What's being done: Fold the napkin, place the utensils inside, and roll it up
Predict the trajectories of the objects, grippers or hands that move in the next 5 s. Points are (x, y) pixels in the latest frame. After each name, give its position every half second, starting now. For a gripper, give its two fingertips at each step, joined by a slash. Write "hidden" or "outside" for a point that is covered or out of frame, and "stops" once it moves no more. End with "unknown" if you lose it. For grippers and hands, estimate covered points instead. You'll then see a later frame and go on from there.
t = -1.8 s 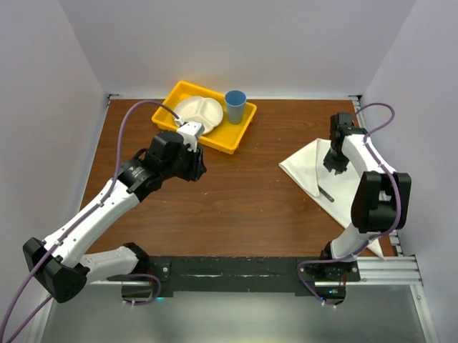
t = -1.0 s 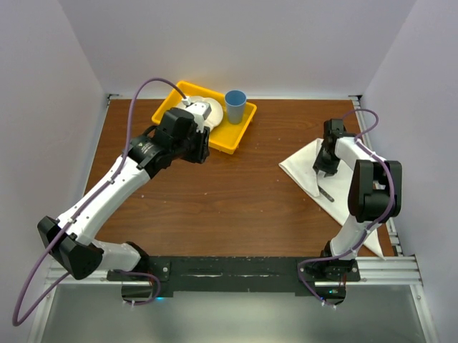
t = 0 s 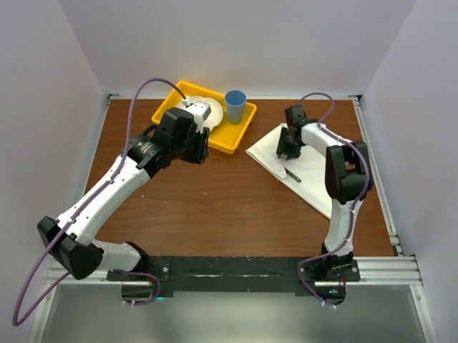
white cloth napkin: (303, 164) (303, 164) (303, 164) (303, 164) (303, 164) (300, 161) (294, 155) (291, 152) stops
robot's left gripper: (199, 151)/(207, 154) (195, 156)/(204, 159) (188, 164)/(198, 169) (190, 162)/(200, 167) (190, 161)/(200, 166) (191, 161)/(202, 166) (191, 162)/(201, 166) (190, 159)/(200, 163) (189, 162)/(199, 165) (195, 162)/(206, 166) (206, 160)/(216, 164)
robot's right gripper: (280, 156)/(288, 158) (306, 165)/(321, 177) (336, 213)/(344, 228) (340, 218)/(346, 233) (340, 219)/(343, 225) (336, 188)/(337, 188) (289, 153)/(289, 153) (275, 142)/(275, 142) (264, 143)/(264, 143) (261, 135)/(277, 136) (292, 144)/(304, 147)

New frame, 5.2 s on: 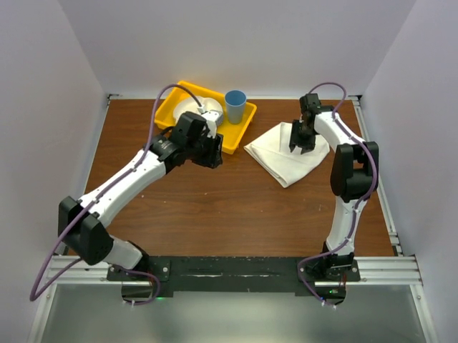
robot's left gripper: (211, 158)/(221, 162) (243, 139)/(255, 140) (251, 141)/(261, 140) (254, 147)/(266, 146) (251, 157)/(262, 158) (226, 134)/(239, 134) (199, 152)/(213, 153) (197, 151)/(211, 151) (194, 153)/(207, 153) (194, 154)/(207, 154) (191, 155)/(205, 156)
robot's right gripper: (292, 150)/(302, 152) (275, 149)/(290, 152) (277, 143)/(292, 147) (278, 147)/(293, 151) (276, 150)/(290, 153) (254, 145)/(268, 144) (246, 150)/(257, 148) (246, 147)/(255, 145) (248, 150)/(252, 149) (253, 146)/(255, 146) (278, 144)/(279, 144)

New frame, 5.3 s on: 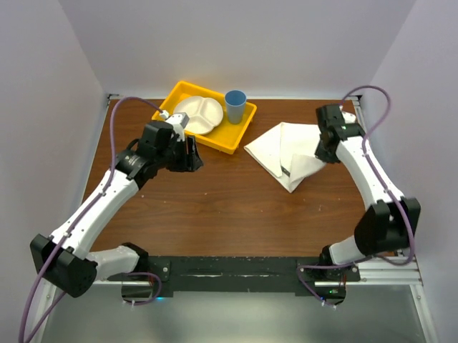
white cloth napkin: (291, 152) (298, 160) (299, 161) (293, 156) (292, 154) stops
robot's left gripper: (189, 163)/(202, 163) (187, 162)/(201, 163) (188, 162)/(201, 164) (187, 162)/(201, 164) (183, 159)/(197, 160) (183, 159)/(197, 160) (183, 158)/(197, 159) (183, 158)/(198, 159) (187, 157)/(201, 158) (242, 152)/(246, 153) (254, 146)/(257, 147)
robot's right gripper: (325, 160)/(326, 160) (352, 198)/(353, 198) (352, 202)/(353, 203) (304, 149)/(305, 149) (281, 142)/(282, 142) (268, 135)/(269, 134) (261, 132)/(262, 132) (258, 135)/(259, 134) (244, 133)/(262, 132) (305, 146)/(315, 150) (310, 146)/(314, 147)

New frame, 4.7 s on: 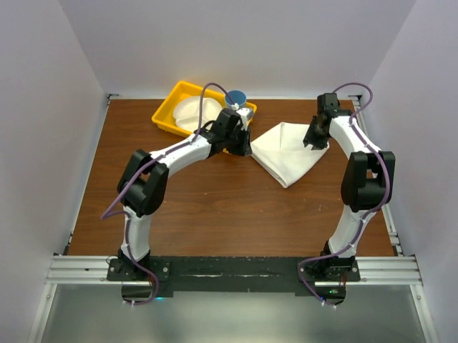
robot's left gripper: (248, 151)/(251, 152) (256, 145)/(259, 146) (255, 152)/(259, 153) (254, 129)/(262, 129) (218, 133)/(226, 131) (217, 137)/(225, 135) (218, 137)/(226, 135) (219, 138)/(227, 136) (237, 150)/(246, 148) (248, 166)/(258, 161) (250, 176)/(262, 166)
robot's right gripper: (307, 146)/(312, 148) (316, 151)/(320, 152) (319, 158)/(323, 159) (273, 153)/(293, 146) (267, 172)/(278, 165) (269, 175)/(275, 170) (269, 176)/(275, 172) (271, 174)/(271, 174) (267, 176)/(267, 175) stops

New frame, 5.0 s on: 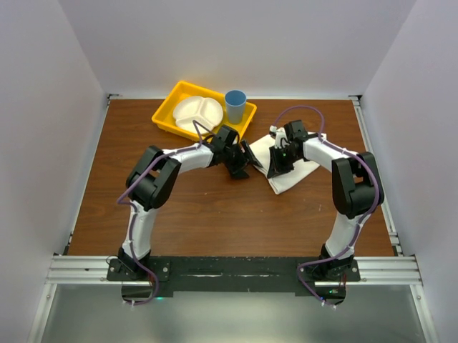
white cloth napkin: (288, 156) (288, 158) (289, 161) (288, 164) (287, 167) stops
blue cup: (235, 106) (235, 106) (235, 106) (238, 112) stops
robot's left gripper: (249, 176)/(261, 166) (258, 171)/(264, 165) (264, 169)/(264, 169) (262, 176)/(262, 176) (261, 181)/(261, 181) (263, 179)/(263, 179) (258, 180)/(262, 177) (260, 173)/(267, 170) (252, 165)/(259, 163) (227, 146)/(235, 144) (223, 152)/(231, 149)
robot's right gripper: (268, 177)/(268, 177) (269, 177)/(269, 177) (269, 181)/(271, 180) (264, 188)/(275, 183) (260, 190)/(271, 183) (261, 189)/(266, 186) (265, 186)/(265, 186) (273, 184)/(273, 184) (268, 186)/(270, 186) (262, 188)/(268, 185) (263, 190)/(269, 186)

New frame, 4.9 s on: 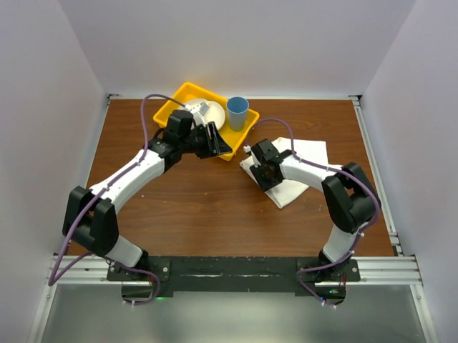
white cloth napkin: (288, 168) (288, 168) (286, 170) (286, 171) (287, 171) (290, 171) (294, 169) (296, 168) (299, 169) (306, 168) (306, 167)
robot's left gripper: (223, 152)/(231, 150) (223, 153)/(231, 150) (222, 159)/(230, 157) (230, 164)/(236, 163) (247, 180)/(251, 181) (254, 182)/(257, 182) (264, 181)/(264, 181) (269, 178)/(269, 178) (273, 174)/(273, 174) (276, 173)/(276, 173) (277, 172)/(277, 172)
robot's right gripper: (263, 190)/(270, 186) (261, 191)/(269, 186) (265, 188)/(266, 188) (263, 187)/(263, 187) (266, 187)/(266, 187) (269, 185)/(269, 185) (273, 181)/(273, 181) (274, 180)/(274, 180) (274, 179)/(276, 181) (279, 175)/(286, 180) (284, 170)/(299, 172)

